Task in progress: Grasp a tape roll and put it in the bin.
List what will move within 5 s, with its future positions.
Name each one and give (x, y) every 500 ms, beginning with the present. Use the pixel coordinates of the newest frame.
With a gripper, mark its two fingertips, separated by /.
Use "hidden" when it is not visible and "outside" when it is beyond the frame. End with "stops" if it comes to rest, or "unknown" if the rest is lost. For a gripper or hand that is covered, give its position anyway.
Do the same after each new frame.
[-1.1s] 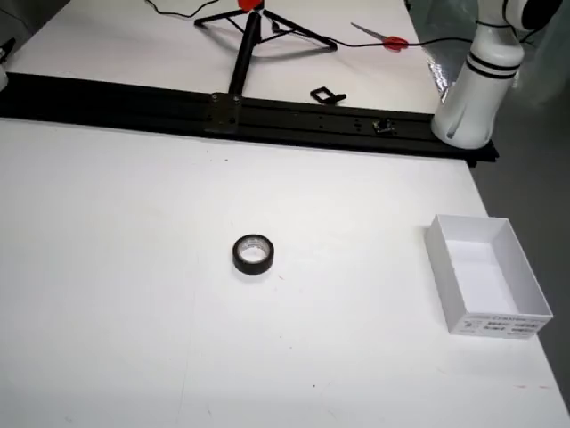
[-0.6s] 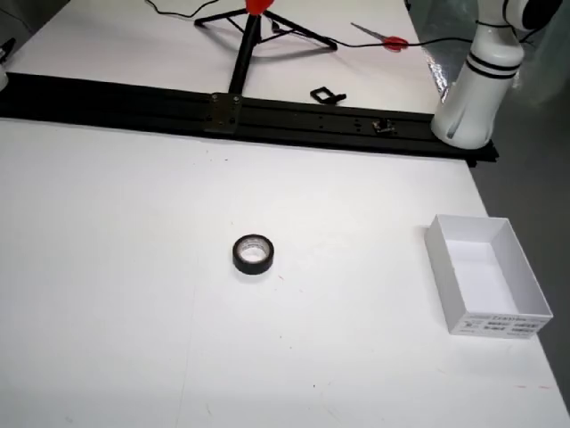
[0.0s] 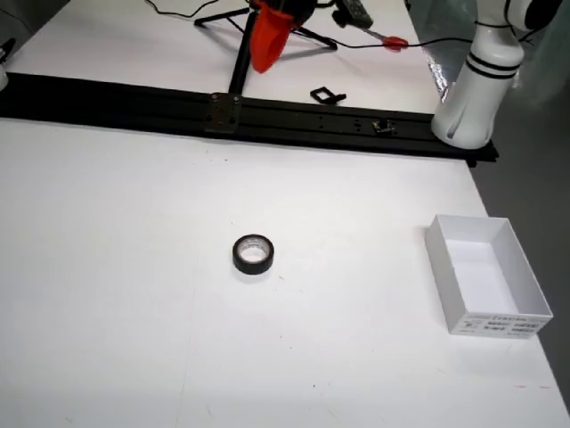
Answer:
black tape roll: (253, 254) (253, 254) (253, 254) (253, 254) (253, 254) (253, 254) (253, 254) (251, 256) (246, 261) (244, 262) (238, 255)
gripper: (268, 58)/(270, 58) (249, 119)/(268, 117) (234, 206)/(258, 194) (252, 238)/(274, 223) (261, 234)/(284, 217) (257, 234)/(279, 216) (248, 239)/(269, 221) (249, 247)/(269, 229) (258, 246)/(264, 240) (260, 245)/(261, 244) (251, 239)/(251, 238)

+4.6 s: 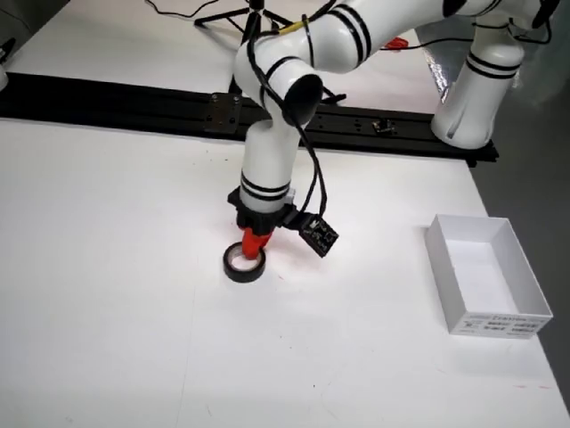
black tape roll: (244, 262) (237, 253) (277, 231) (372, 202) (478, 185) (522, 195) (507, 219) (475, 244) (471, 257) stops
gripper: (260, 245)/(261, 243) (249, 236)/(249, 236) (277, 213)/(278, 213) (380, 177)/(380, 176) (479, 160)/(479, 160) (523, 168)/(522, 168) (509, 195)/(508, 195) (515, 221)/(483, 196) (465, 205)/(465, 205) (380, 170)/(380, 170) (288, 102)/(288, 102)

